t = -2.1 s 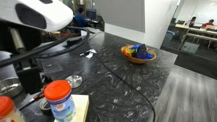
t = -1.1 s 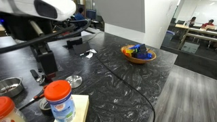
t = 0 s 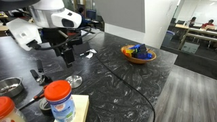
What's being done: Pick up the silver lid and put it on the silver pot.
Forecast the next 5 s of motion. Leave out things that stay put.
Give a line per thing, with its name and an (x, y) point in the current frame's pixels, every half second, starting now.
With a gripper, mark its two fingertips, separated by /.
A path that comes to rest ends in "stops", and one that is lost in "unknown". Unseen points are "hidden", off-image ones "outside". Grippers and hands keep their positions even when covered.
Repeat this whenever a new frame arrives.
gripper: (70, 67)/(60, 57) (69, 68)/(58, 59) (66, 72)/(53, 67) (69, 72)/(55, 68) (70, 72)/(57, 69) (74, 76)/(60, 76) (76, 76)/(63, 77) (77, 78)/(63, 79) (78, 80)/(65, 83) (77, 79)/(68, 82) (74, 79)/(72, 80)

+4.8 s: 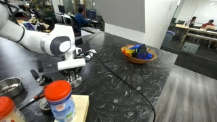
silver lid: (74, 82) (74, 81) (72, 78) (69, 75) (57, 75) (45, 75) (35, 76) (31, 77) (27, 77) (18, 79) (10, 82)
gripper: (76, 79)/(70, 80) (74, 79)/(73, 79) (74, 77)/(74, 77) (70, 72)/(70, 72) (57, 69)/(57, 69) (47, 72)/(46, 72) (36, 72)/(35, 73) (32, 73)/(31, 73) (31, 74)/(30, 74) (17, 75)/(16, 75) (11, 78)/(11, 78)

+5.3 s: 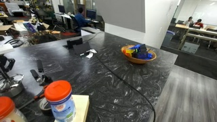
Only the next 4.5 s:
gripper: (8, 78)/(7, 78) (7, 77)/(6, 77) (8, 78)/(7, 78) (6, 78)/(5, 78) (4, 81)/(3, 81) (4, 80)/(4, 81) (5, 81)/(4, 81) (8, 78)/outside (12, 75)/outside (21, 68)/(1, 77)

